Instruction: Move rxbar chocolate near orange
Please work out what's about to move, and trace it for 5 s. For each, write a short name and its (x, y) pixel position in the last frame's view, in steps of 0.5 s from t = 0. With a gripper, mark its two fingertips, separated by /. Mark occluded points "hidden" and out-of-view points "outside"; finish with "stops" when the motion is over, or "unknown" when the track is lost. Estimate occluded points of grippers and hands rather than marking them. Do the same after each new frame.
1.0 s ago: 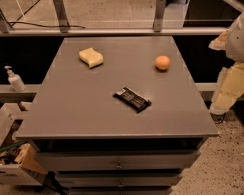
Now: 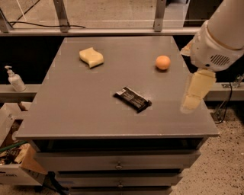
black chocolate RXBAR: (132, 99) (132, 99) (132, 99) (132, 99) (132, 99) (132, 103) (138, 100) (148, 96) (165, 85) (168, 87) (172, 88)
robot gripper: (186, 111)/(182, 53) (170, 115)/(167, 61) (155, 120)/(152, 69) (142, 123)/(141, 77) (135, 123)/(137, 82) (134, 117)/(136, 92) (140, 111)/(143, 92) (150, 105)/(152, 87) (167, 94)/(168, 77) (169, 96)/(171, 78) (172, 97)/(175, 80)

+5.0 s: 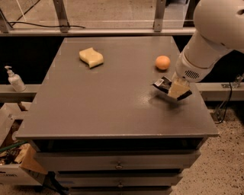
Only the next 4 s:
black chocolate RXBAR: (172, 88) (177, 83) (178, 76) (178, 74) stops
robot gripper: (172, 97)/(175, 80) (176, 91)/(178, 75) (177, 84)/(179, 69) (177, 81)/(178, 67) (177, 80)/(178, 66) (177, 80)/(178, 66) (177, 80)/(178, 66) (181, 84)/(187, 59) (197, 87)/(214, 52)

